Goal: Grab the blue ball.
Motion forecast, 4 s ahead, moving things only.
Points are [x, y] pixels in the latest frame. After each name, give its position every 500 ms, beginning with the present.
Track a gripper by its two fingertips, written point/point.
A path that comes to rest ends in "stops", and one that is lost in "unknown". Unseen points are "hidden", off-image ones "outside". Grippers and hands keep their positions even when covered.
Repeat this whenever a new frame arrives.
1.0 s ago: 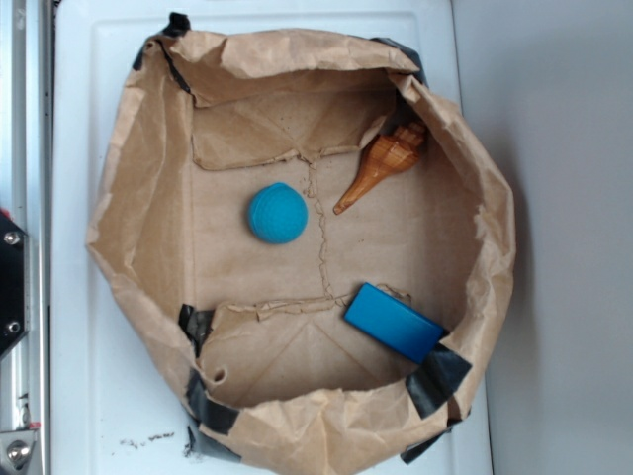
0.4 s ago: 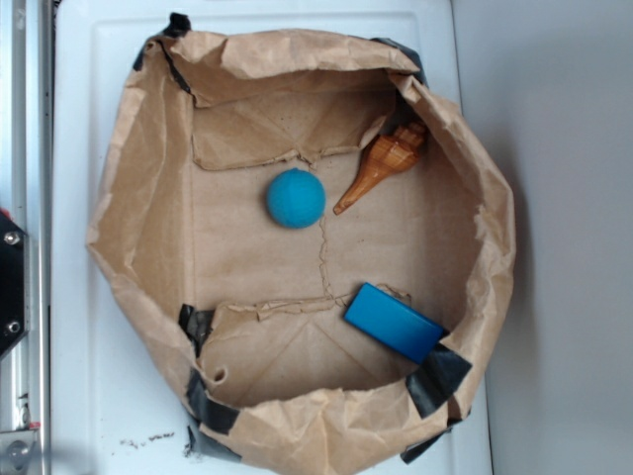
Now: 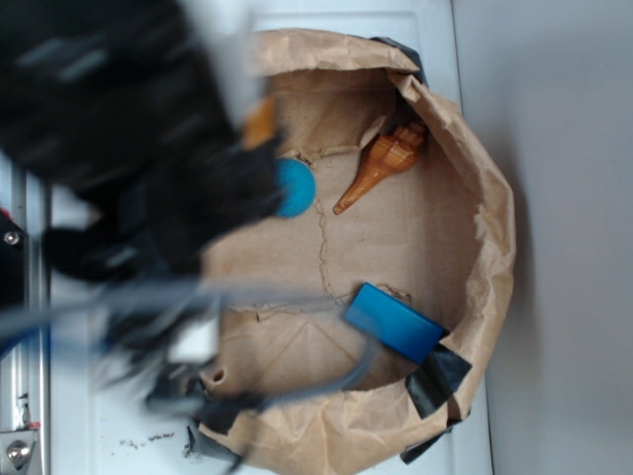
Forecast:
black robot gripper: [153, 188]/[262, 203] [220, 173]/[321, 178] [265, 163]/[349, 175] [251, 179]/[330, 195] [216, 222]/[295, 236] [250, 182]/[328, 194] [253, 163]/[326, 166] [264, 189]/[329, 197] [265, 188]/[328, 200]

